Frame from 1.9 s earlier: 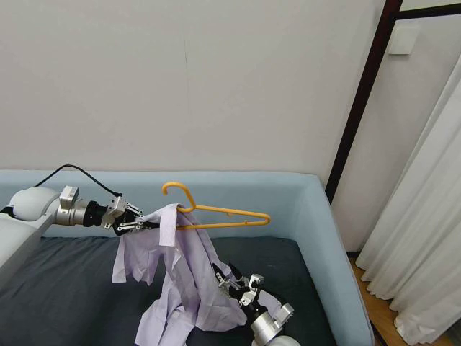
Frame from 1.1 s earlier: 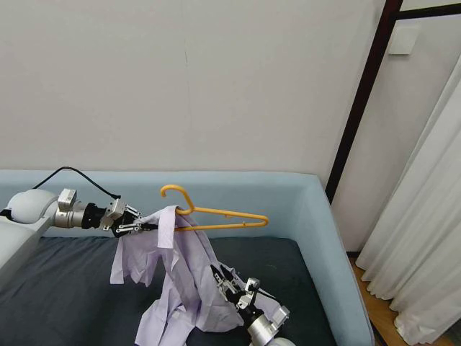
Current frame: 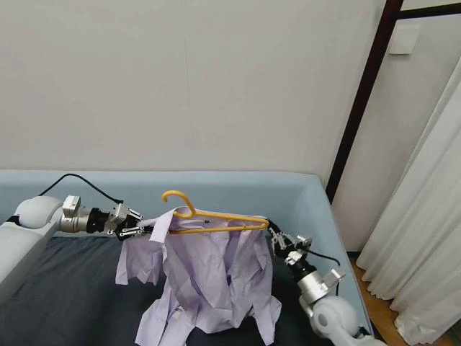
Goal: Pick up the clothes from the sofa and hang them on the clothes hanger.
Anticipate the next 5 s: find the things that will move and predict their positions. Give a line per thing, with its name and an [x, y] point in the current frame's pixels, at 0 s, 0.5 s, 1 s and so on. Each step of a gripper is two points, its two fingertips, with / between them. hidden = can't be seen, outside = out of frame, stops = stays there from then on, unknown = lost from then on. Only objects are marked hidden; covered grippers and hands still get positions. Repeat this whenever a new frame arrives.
lavender shirt: [199, 272] [201, 262] [200, 257] [200, 253] [200, 251] [203, 249] [215, 251] [234, 254] [239, 257] [241, 255] [241, 249]
orange clothes hanger: [197, 218] [201, 206] [202, 205] [199, 208] [197, 197] [198, 190] [208, 191] [228, 195] [234, 194] [231, 189] [228, 183]
robot's left gripper: [162, 228]/[162, 228] [169, 215]/[169, 215] [171, 208]/[170, 208] [168, 203]/[168, 204] [170, 195]/[170, 195] [166, 183]/[166, 184] [177, 191]/[177, 191] [198, 205]/[198, 205] [204, 204]/[204, 204] [202, 203]/[202, 203] [194, 188]/[194, 188]
robot's right gripper: [268, 221]/[268, 221] [274, 209]/[274, 209] [266, 203]/[266, 203] [279, 190]/[279, 190] [271, 194]/[271, 195] [270, 195]/[270, 195] [256, 197]/[256, 198] [260, 220]/[260, 220] [246, 241]/[246, 241] [242, 249]/[242, 250] [264, 248]/[254, 272]

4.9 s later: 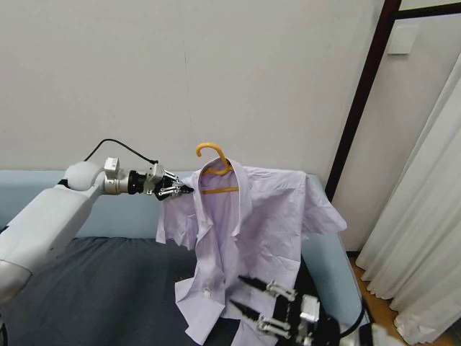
lavender shirt: [244, 245] [226, 264] [229, 271] [237, 275] [240, 277] [246, 261] [260, 233] [275, 221] [293, 217] [336, 201] [381, 176]
orange clothes hanger: [229, 175] [223, 212] [229, 224] [237, 233] [239, 236] [250, 210] [267, 165] [279, 146] [298, 142] [362, 120] [420, 95]
robot's left gripper: [198, 187]/[198, 188] [189, 204]/[188, 205] [195, 217]/[195, 218] [205, 221]/[205, 222] [207, 222]/[206, 222] [208, 186]/[207, 196] [182, 174]/[189, 196] [199, 187]/[224, 202] [213, 196]/[239, 210] [201, 219]/[228, 229] [199, 222]/[226, 229]
robot's right gripper: [241, 281]/[234, 301] [293, 218]/[274, 252] [291, 227]/[278, 258] [284, 242]/[278, 260] [281, 254]/[281, 256] [289, 231]/[288, 233] [304, 195]/[303, 197] [315, 169]/[313, 171] [327, 166]/[325, 168] [386, 146]/[383, 146] [441, 136]/[436, 136]

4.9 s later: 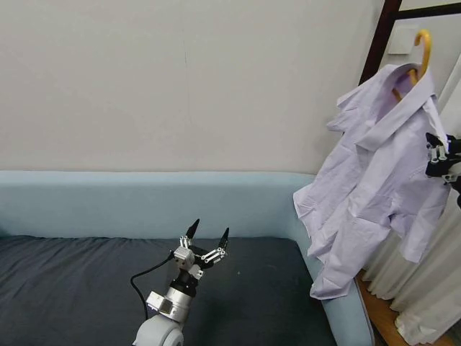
lavender shirt: [377, 176] [395, 177] [393, 164] [378, 142] [370, 132] [370, 136] [367, 139] [366, 140] [367, 140] [364, 140] [363, 140]
orange clothes hanger: [414, 96] [442, 89] [431, 79] [409, 57] [403, 47] [406, 49] [402, 54] [400, 56] [402, 57] [399, 57] [398, 57]
robot's left gripper: [199, 221]/[226, 229] [209, 224]/[235, 231] [203, 225]/[228, 229] [198, 222]/[224, 226] [194, 221]/[219, 225] [193, 220]/[219, 224] [191, 220]/[217, 224] [177, 222]/[203, 221] [146, 235]/[177, 233] [157, 267]/[189, 265] [158, 267]/[190, 264]
robot's right gripper: [434, 133]/[430, 134] outside [432, 108]/[428, 109] [415, 78]/[411, 79] [409, 68]/[406, 68] [413, 70]/[410, 70] [405, 77]/[402, 77] [412, 70]/[395, 72] [354, 167]/[323, 173] [387, 256]/[346, 253] [386, 253]/[345, 250]

